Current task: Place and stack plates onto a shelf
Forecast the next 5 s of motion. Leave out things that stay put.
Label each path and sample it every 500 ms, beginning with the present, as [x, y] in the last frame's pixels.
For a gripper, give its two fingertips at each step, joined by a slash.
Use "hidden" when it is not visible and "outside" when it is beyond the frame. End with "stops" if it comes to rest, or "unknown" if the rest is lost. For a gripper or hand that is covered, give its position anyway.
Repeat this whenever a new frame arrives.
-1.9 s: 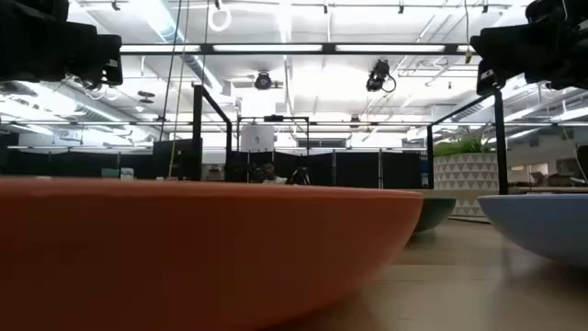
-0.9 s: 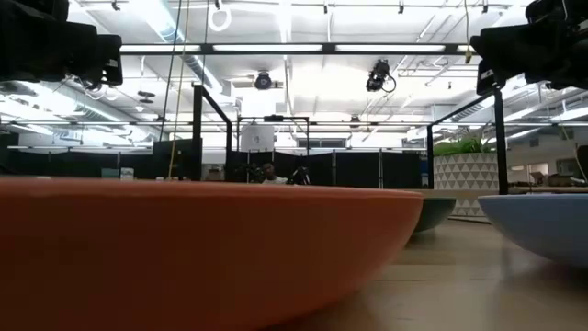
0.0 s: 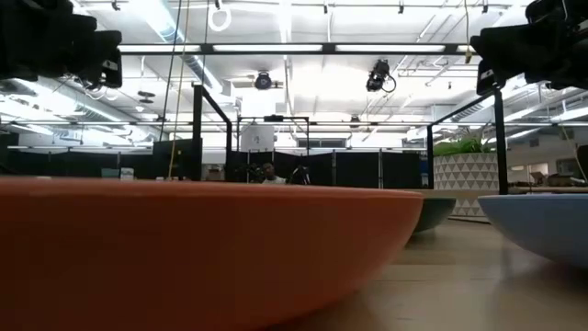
blue plate: [557, 228] [557, 228] [557, 228] [557, 228] [557, 228] [557, 228] [557, 228] [550, 228] [540, 228] [535, 228] [534, 228]
wooden shelf with black frame: [349, 177] [349, 177] [363, 177] [364, 177] [365, 177] [366, 177] [365, 177] [362, 177] stops
robot's left gripper: [120, 40]/[97, 28] [116, 12]/outside [129, 2]/outside [129, 6]/outside [141, 62]/[127, 45] [176, 110]/[168, 100] [213, 123]/[207, 116] [222, 143]/[223, 143] [222, 143]/[224, 143] [208, 103]/[201, 96] [211, 89]/[203, 80]
robot's right gripper: [479, 34]/[471, 39] outside/[479, 3] [470, 37]/[462, 46] outside/[431, 5] [441, 38]/[435, 44] [470, 135]/[466, 136] [560, 170]/[551, 168] [547, 174]/[538, 170] [517, 164]/[510, 160] [464, 128]/[455, 129] [447, 153]/[419, 157]

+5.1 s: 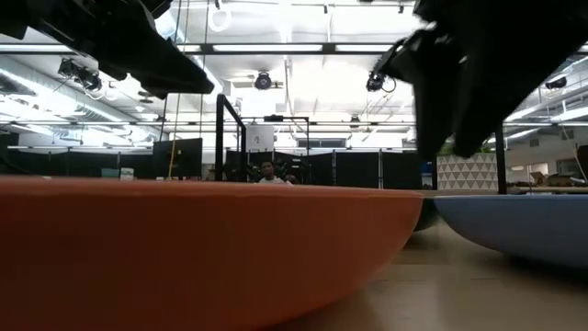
blue plate: [534, 228] [534, 228] [534, 228] [536, 222] [531, 180] [502, 97] [459, 74] [411, 75] [406, 115] [408, 144] [407, 160]
robot's left gripper: [211, 88]/[203, 78] [210, 89]/[203, 78] [209, 91]/[202, 80] [196, 79]/[182, 62] [188, 54]/[170, 31] [183, 6]/outside outside outside outside [160, 3]/outside [158, 5]/outside
robot's right gripper: [469, 152]/[434, 156] outside outside outside outside outside outside [473, 60]/[470, 60] [456, 100]/[454, 100] [439, 151]/[437, 151] [417, 157]/[416, 156]

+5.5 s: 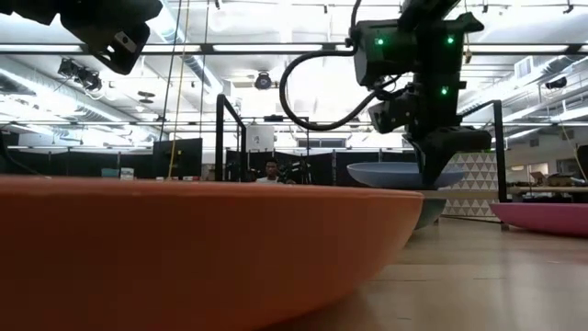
dark green plate: [367, 216] [367, 216] [367, 216] [367, 216] [369, 216] [378, 204] [394, 140] [388, 66] [398, 74] [410, 105] [414, 139]
robot's left gripper: [157, 11]/outside [157, 12]/outside [158, 14]/outside [158, 14]/outside [169, 20]/outside [168, 23]/outside [168, 23]/outside [168, 23]/outside [167, 23]/outside [167, 25]/outside [171, 27]/[151, 0]
robot's right gripper: [429, 185]/[428, 184] [435, 179]/[432, 177] [439, 158]/[432, 153] [457, 126]/[435, 126] [445, 193]/[420, 182] [452, 230]/[440, 224] [509, 156]/[505, 156] [502, 5]/[498, 7] [469, 64]/[467, 64] [452, 80]/[450, 80] [435, 133]/[434, 132]

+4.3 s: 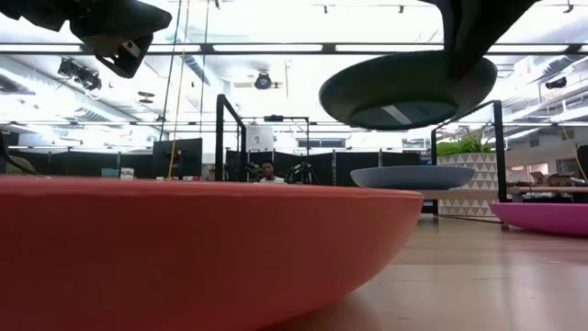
dark green plate: [408, 91] [413, 125] [414, 146] [413, 158] [413, 168] stops
robot's left gripper: [167, 23]/outside [170, 27]/[151, 0] [170, 28]/[150, 1] [169, 29]/[149, 3] [169, 30]/[149, 3] [167, 36]/[147, 11] stops
robot's right gripper: [458, 78]/[456, 78] [443, 116]/[442, 116] [424, 147]/[423, 147] [424, 159]/[422, 158] [424, 152]/[421, 150] [418, 121]/[414, 121] [540, 190]/[530, 188] outside/[586, 192] outside outside outside

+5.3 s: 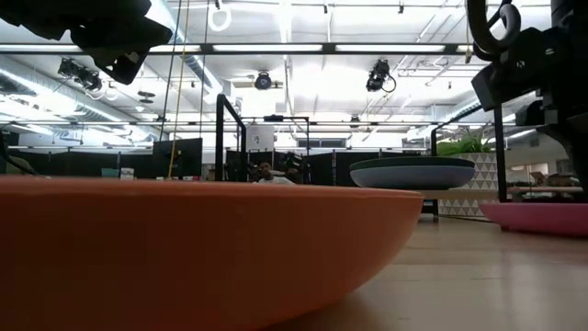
pink plate: [550, 218] [537, 211] [537, 219] [534, 214] [524, 197] [510, 175] [493, 137] [469, 104] [425, 109] [418, 128] [415, 152]
robot's right gripper: outside outside outside outside outside outside [584, 88]/[583, 88] [531, 76]/[530, 76] [458, 74]/[458, 74] [442, 113]/[441, 113] [427, 143]/[426, 143]

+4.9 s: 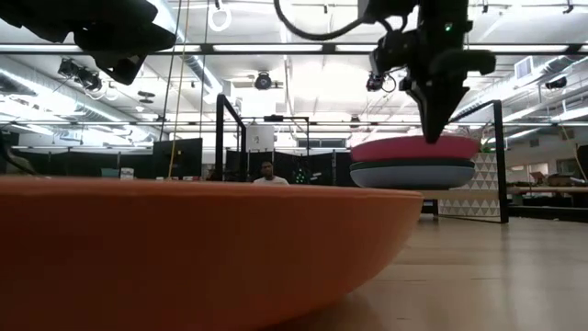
pink plate: [416, 151] [409, 154] [411, 161] stops
robot's left gripper: [172, 43]/[154, 20] [172, 43]/[154, 20] [171, 44]/[154, 21] [171, 43]/[153, 20] outside outside outside outside [36, 209]/[8, 221] [17, 237]/[11, 240] [31, 129]/[28, 129]
robot's right gripper: [430, 141]/[430, 141] [419, 146]/[418, 146] [416, 147]/[415, 148] [427, 151]/[424, 151] [411, 101]/[408, 104] [417, 45]/[410, 51] [447, 2]/[433, 13] [442, 28]/[429, 33] [439, 17]/[424, 23] [440, 12]/[425, 19] [440, 12]/[425, 19]

